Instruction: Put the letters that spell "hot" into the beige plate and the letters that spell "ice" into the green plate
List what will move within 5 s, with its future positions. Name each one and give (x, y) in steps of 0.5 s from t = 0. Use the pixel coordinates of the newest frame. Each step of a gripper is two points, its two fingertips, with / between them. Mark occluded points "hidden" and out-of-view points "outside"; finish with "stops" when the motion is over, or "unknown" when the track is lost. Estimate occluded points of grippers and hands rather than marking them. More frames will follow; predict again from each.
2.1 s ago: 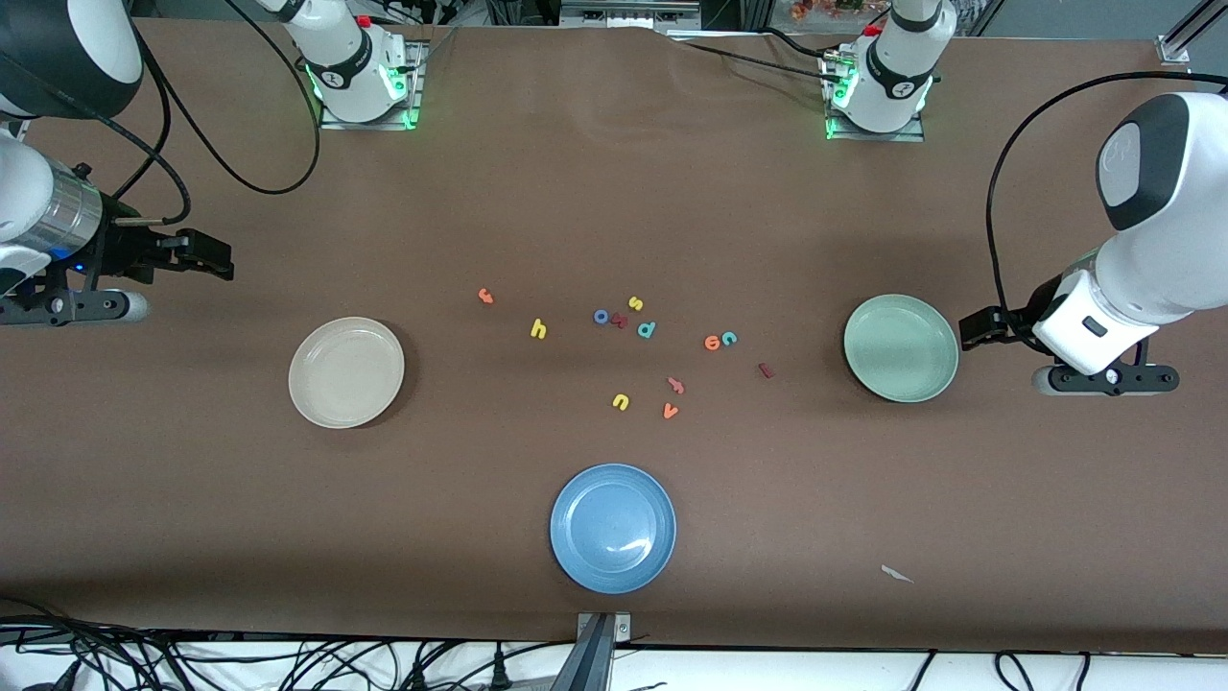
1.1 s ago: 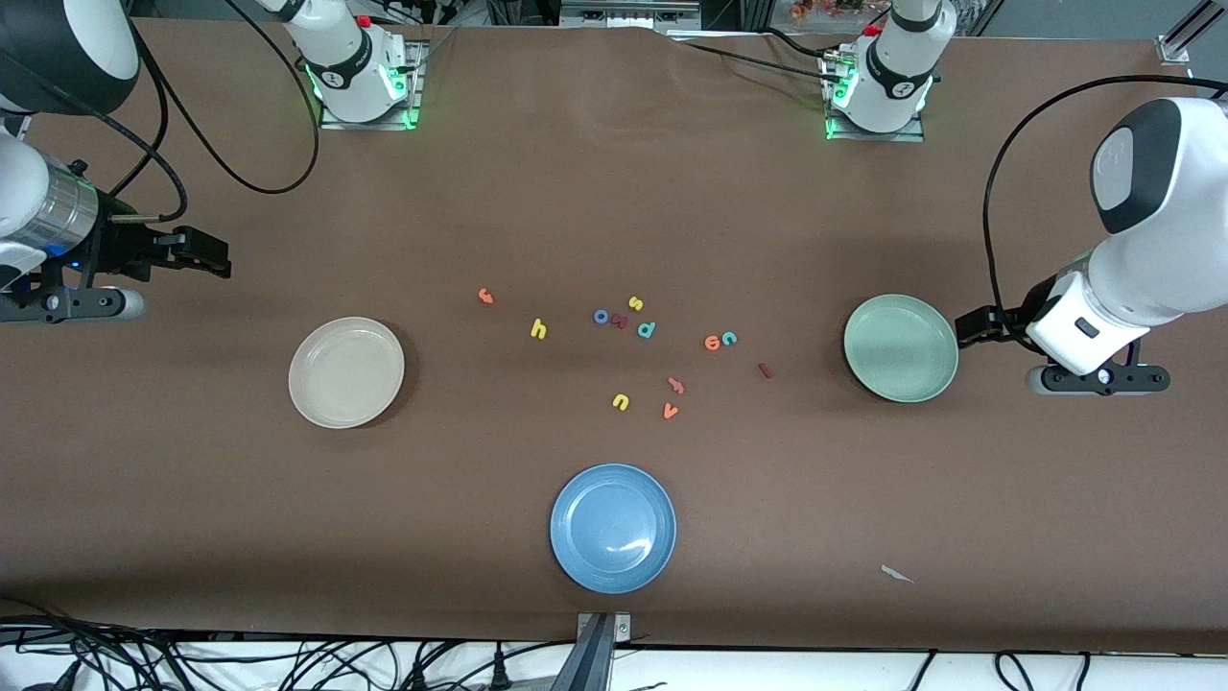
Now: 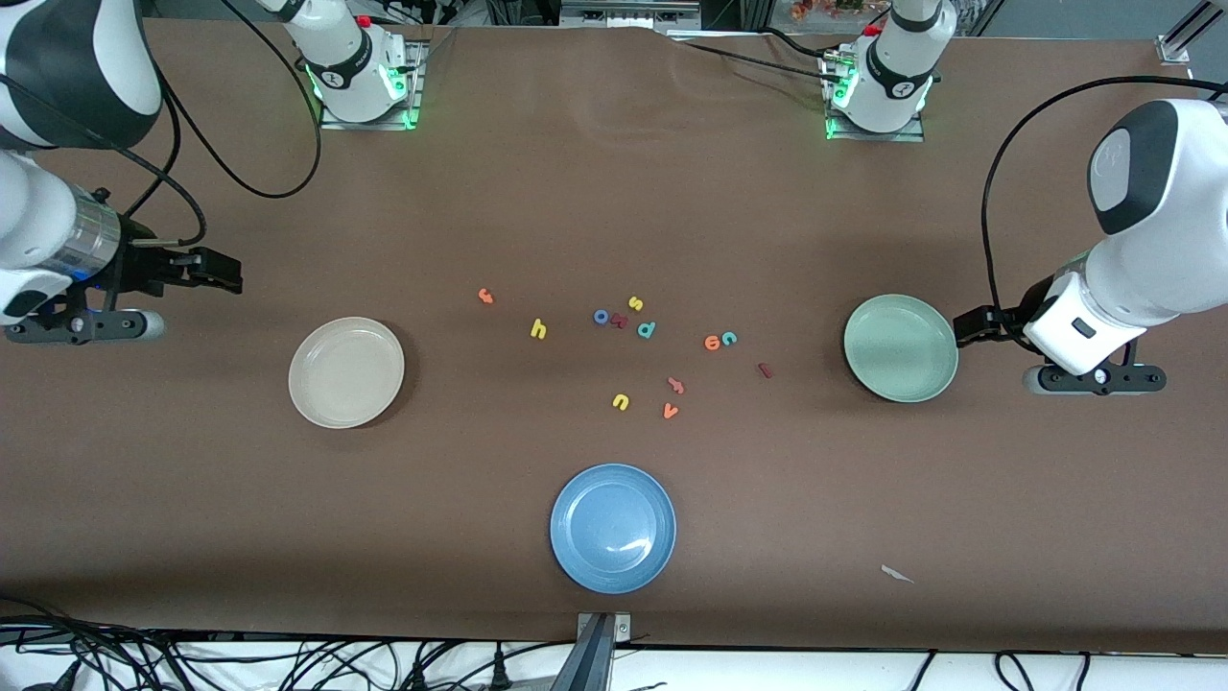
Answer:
robot's left gripper: (960, 340)/(1028, 340) (960, 340)/(1027, 340) (957, 339)/(1025, 340) (921, 335)/(988, 334) (834, 354)/(892, 339) (772, 395)/(813, 362) (751, 407)/(783, 373) (752, 393)/(782, 368) (748, 386)/(773, 366) (755, 380)/(765, 372) (771, 368)/(774, 366)
robot's right gripper: (166, 289)/(237, 287) (217, 294)/(286, 288) (255, 288)/(321, 280) (324, 274)/(386, 265) (381, 257)/(438, 248) (426, 263)/(477, 254) (451, 293)/(498, 280) (466, 295)/(509, 280) (469, 296)/(507, 282) (470, 298)/(499, 287) (479, 297)/(489, 293)

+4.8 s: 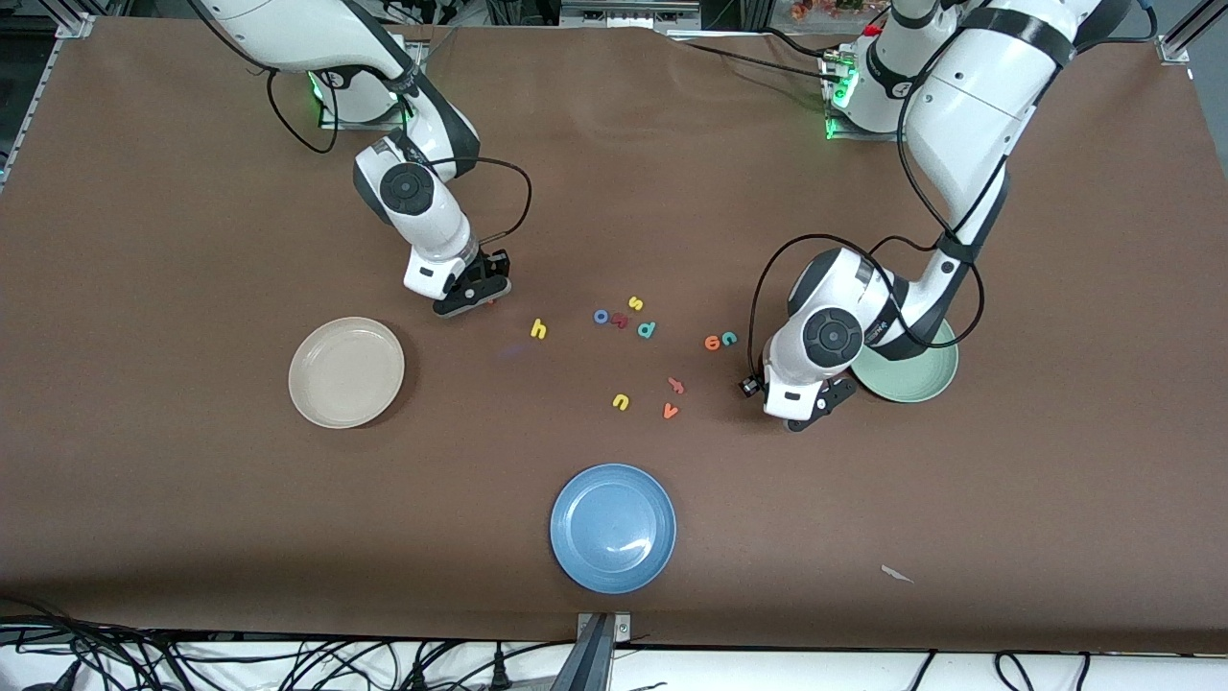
orange letter t: (485, 296) (487, 297) hidden hidden hidden hidden hidden (332, 351) stops
robot's left gripper: (760, 376)/(763, 374) (830, 348)/(834, 346) (892, 329)/(895, 328) (876, 333)/(898, 330) (814, 335)/(865, 317) (749, 346)/(790, 318) (717, 346)/(752, 318) (723, 351)/(753, 324) (720, 347)/(745, 324) (723, 340)/(734, 330) (740, 344)/(751, 336)
robot's right gripper: (473, 298)/(495, 289) (481, 296)/(489, 293) (430, 309)/(439, 304) (323, 326)/(332, 320) (310, 329)/(329, 316) (337, 323)/(361, 309) (426, 322)/(452, 320) (501, 323)/(526, 331) (524, 327)/(548, 338) (533, 332)/(549, 339) (530, 336)/(542, 341)

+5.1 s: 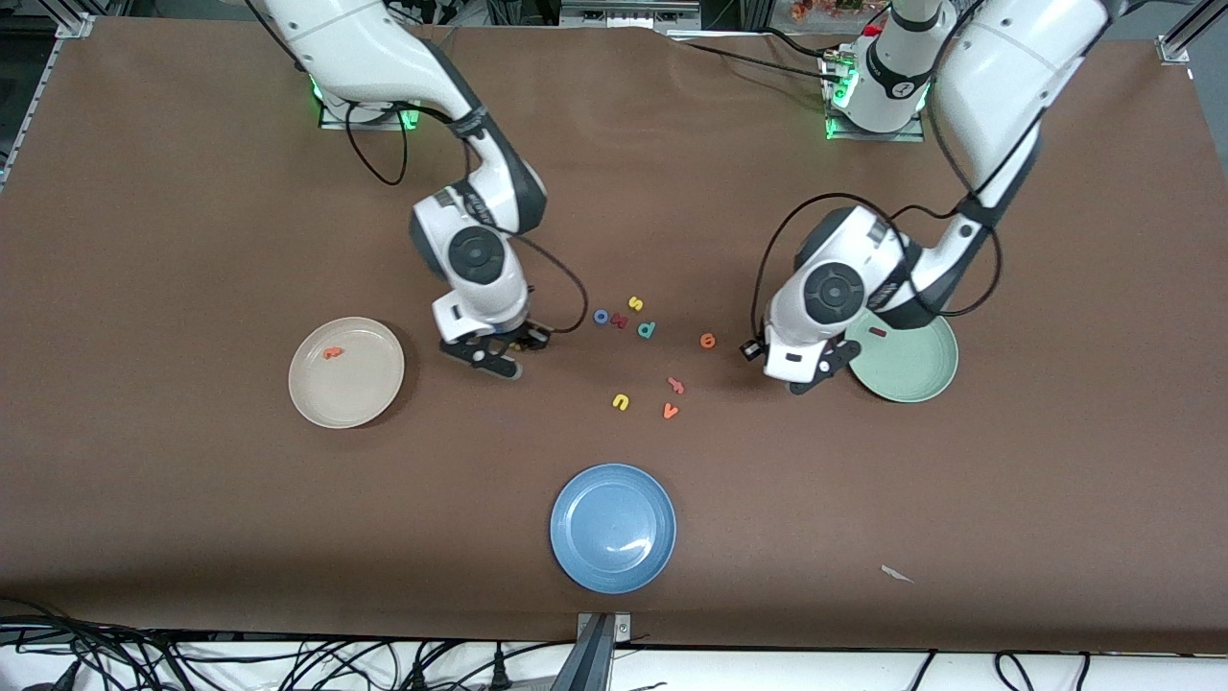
yellow letter h: (516, 344) (456, 352) (397, 361) (361, 367) stops
robot's left gripper: (758, 343)/(769, 336) (851, 327)/(864, 322) (916, 333)/(930, 331) (895, 339)/(937, 333) (820, 342)/(869, 322) (724, 340)/(768, 316) (691, 347)/(730, 323) (698, 343)/(722, 328) (700, 341)/(711, 335) (747, 344)/(758, 338) (853, 334)/(867, 329)
robot's right gripper: (510, 341)/(523, 346) (389, 358)/(404, 359) (341, 362)/(355, 361) (346, 359)/(367, 358) (425, 340)/(447, 343) (521, 311)/(540, 320) (557, 296)/(575, 311) (580, 296)/(596, 312) (587, 302)/(603, 320) stops

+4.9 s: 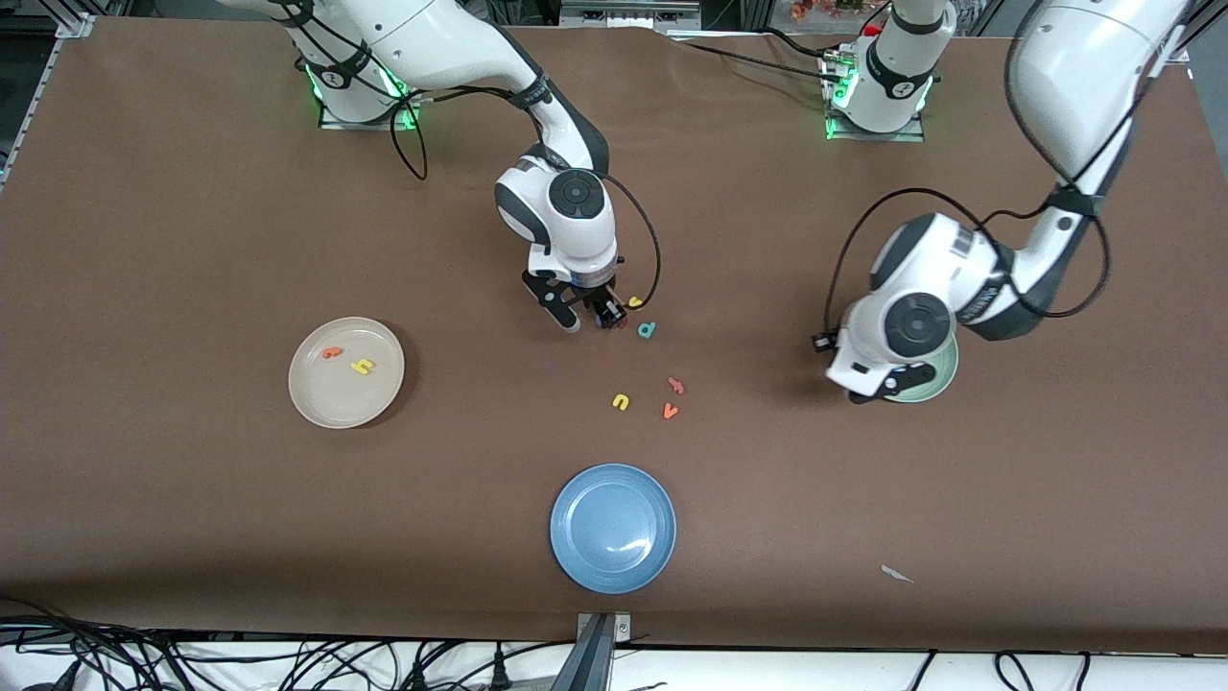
robot's left gripper: (834, 334)/(848, 329) (891, 334)/(905, 331) (900, 333)/(915, 331) (910, 335)/(924, 332) (913, 335)/(927, 333) (904, 342)/(918, 339) (903, 361)/(941, 353) (929, 346)/(990, 337) (968, 323)/(1035, 318) (971, 318)/(1038, 315) (977, 318)/(1044, 314)
robot's right gripper: (590, 306)/(606, 324) (590, 310)/(606, 328) (591, 316)/(607, 333) (591, 317)/(607, 332) (594, 319)/(604, 329) (584, 325)/(594, 334) (523, 322)/(535, 330) (422, 314)/(437, 319) (330, 323)/(346, 325) (302, 324)/(343, 327) (287, 318)/(344, 327)

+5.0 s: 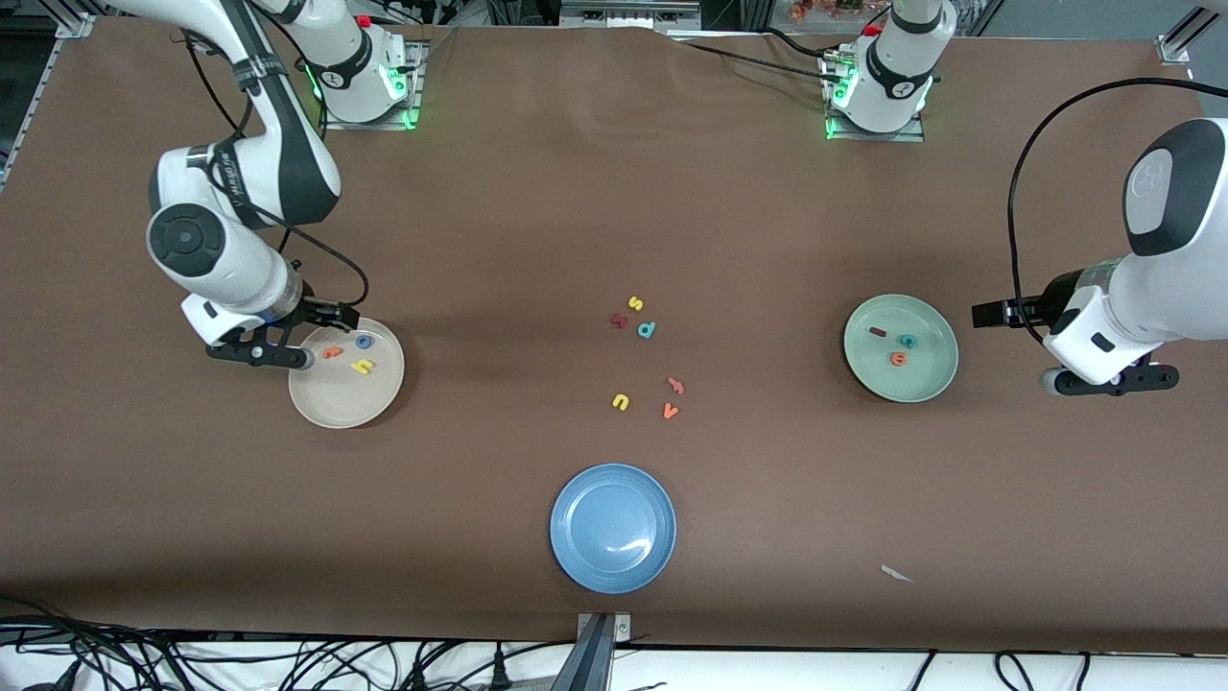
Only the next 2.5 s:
robot's left gripper: (977, 318)/(1045, 314) (976, 318)/(1043, 314) (975, 318)/(1042, 313) (968, 316)/(1035, 312) (936, 315)/(1001, 315) (931, 316)/(996, 315)
robot's right gripper: (288, 320)/(344, 327) (242, 292)/(309, 291) (203, 273)/(273, 262) (176, 270)/(246, 262) (143, 280)/(216, 274) (145, 283)/(220, 277)

